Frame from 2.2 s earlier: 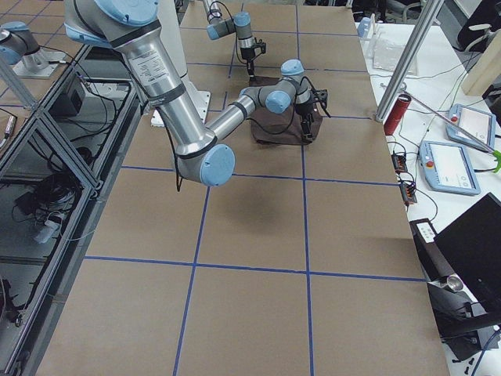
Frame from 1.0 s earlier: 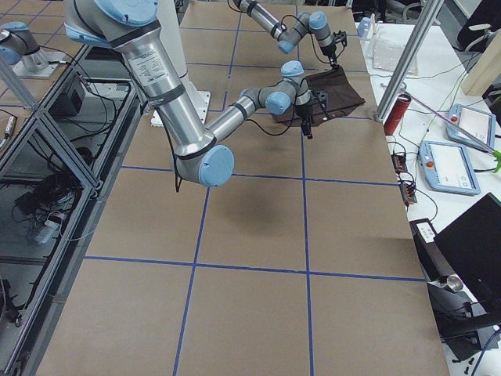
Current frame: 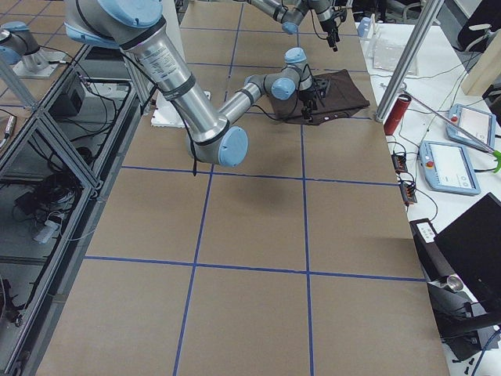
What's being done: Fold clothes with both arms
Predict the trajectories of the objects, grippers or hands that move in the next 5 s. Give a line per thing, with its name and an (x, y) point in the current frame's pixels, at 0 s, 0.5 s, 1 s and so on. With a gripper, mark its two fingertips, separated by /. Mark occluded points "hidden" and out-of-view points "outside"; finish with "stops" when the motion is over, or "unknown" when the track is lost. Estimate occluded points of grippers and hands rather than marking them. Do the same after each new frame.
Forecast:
dark brown T-shirt: (317, 98) (318, 98) (318, 98) (318, 98) (317, 98) (315, 101) (308, 107) (301, 112) stops
robot's right gripper: (315, 110)/(311, 123) (314, 114)/(311, 121) (309, 116)/(307, 122) (307, 119)/(306, 125) (306, 121)/(305, 124) (304, 122)/(303, 122) (286, 127)/(286, 128) (277, 130)/(277, 132) (270, 115)/(271, 125) (257, 113)/(262, 122) (254, 118)/(261, 124)

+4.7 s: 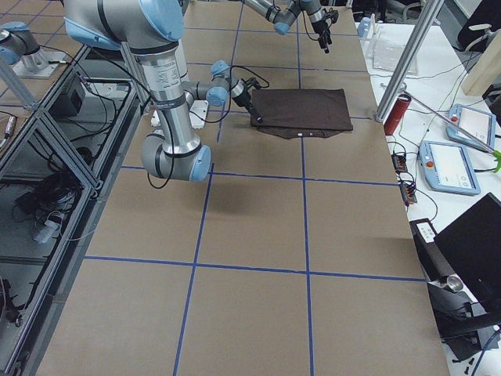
robot's left gripper: (329, 46)/(327, 55) (329, 46)/(327, 55) (329, 46)/(327, 55) (329, 46)/(327, 55) (329, 46)/(327, 55) (328, 46)/(326, 55) (328, 46)/(325, 54) (325, 47)/(322, 54) (302, 56)/(302, 60) (269, 75)/(271, 80) (253, 90)/(255, 94)
robot's right gripper: (256, 116)/(262, 122) (254, 119)/(260, 124) (254, 118)/(259, 122) (256, 120)/(256, 120) (257, 118)/(257, 118) (255, 128)/(255, 129) (254, 124)/(255, 130) (265, 110)/(266, 122) (274, 99)/(273, 115) (280, 98)/(277, 115) (280, 101)/(277, 117)

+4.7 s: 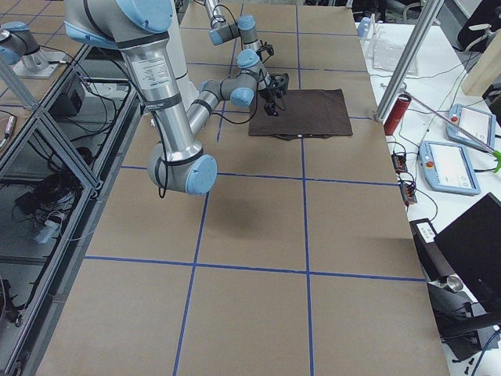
robot's left gripper: (259, 83)/(262, 88) (252, 92)/(255, 95) stops
robot's right gripper: (280, 99)/(277, 115) (280, 101)/(277, 118) (280, 102)/(277, 118) (280, 103)/(277, 119) (278, 106)/(273, 121) (272, 113)/(264, 124) (270, 115)/(263, 126) (266, 119)/(259, 129) (263, 121)/(256, 131) stops

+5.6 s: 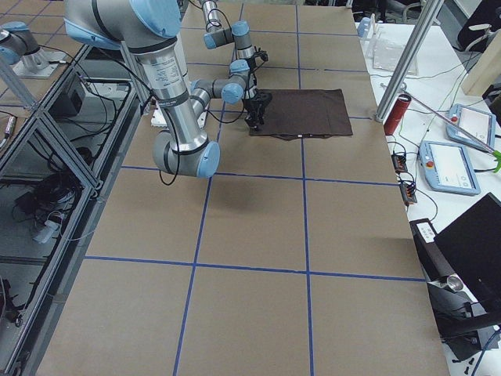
dark brown T-shirt: (300, 114) (297, 112) (294, 111) (286, 109) (269, 108) (275, 112) (279, 112) (283, 113) stops
robot's left gripper: (255, 94)/(255, 94) (255, 93)/(255, 94) (254, 92)/(254, 92) (248, 71)/(248, 71) (241, 60)/(241, 60) (258, 64)/(258, 64) (282, 69)/(282, 69) (298, 80)/(298, 80) (299, 84)/(299, 85) (297, 72)/(298, 79) (297, 67)/(296, 74)
robot's right gripper: (262, 124)/(257, 131) (261, 126)/(261, 126) (262, 118)/(261, 119) (247, 98)/(246, 99) (240, 95)/(240, 96) (257, 100)/(257, 101) (278, 110)/(277, 111) (288, 118)/(287, 118) (290, 123)/(290, 123) (292, 110)/(288, 119) (278, 103)/(277, 114)

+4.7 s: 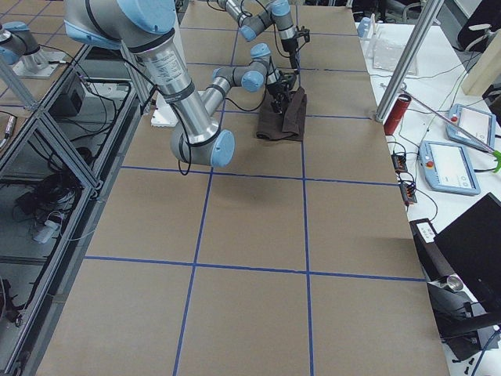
robot's left gripper: (297, 68)/(297, 75) (296, 66)/(296, 74) (296, 66)/(296, 74) (296, 65)/(296, 73) (295, 65)/(295, 73) (287, 76)/(286, 84) (288, 88)/(289, 97) (292, 91)/(293, 101) (307, 90)/(309, 100) (322, 84)/(324, 94) (314, 80)/(315, 87)
robot's right gripper: (287, 104)/(282, 116) (277, 106)/(277, 116) (278, 113)/(278, 122) (292, 117)/(291, 126) (323, 121)/(322, 131) (333, 117)/(332, 129) (331, 119)/(330, 131) stops

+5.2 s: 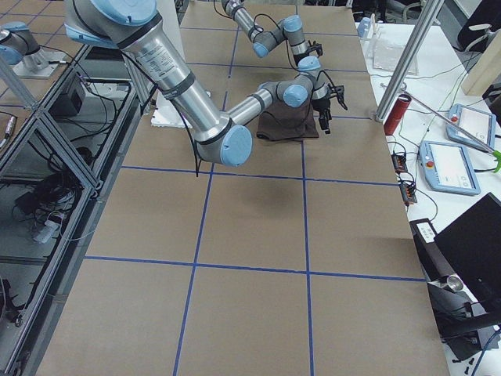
robot's left gripper: (308, 83)/(310, 90) (309, 96)/(310, 98) (307, 99)/(308, 100) (311, 96)/(311, 96) (315, 91)/(315, 91) (315, 81)/(316, 86) (312, 43)/(309, 51) (309, 4)/(303, 13) outside outside outside
robot's right gripper: (329, 121)/(328, 133) (329, 122)/(328, 134) (328, 124)/(327, 136) (328, 124)/(326, 137) (327, 124)/(326, 137) (326, 122)/(325, 136) (331, 141)/(335, 157) (322, 194)/(331, 215) (285, 247)/(291, 273) (272, 234)/(273, 262) (266, 233)/(268, 260)

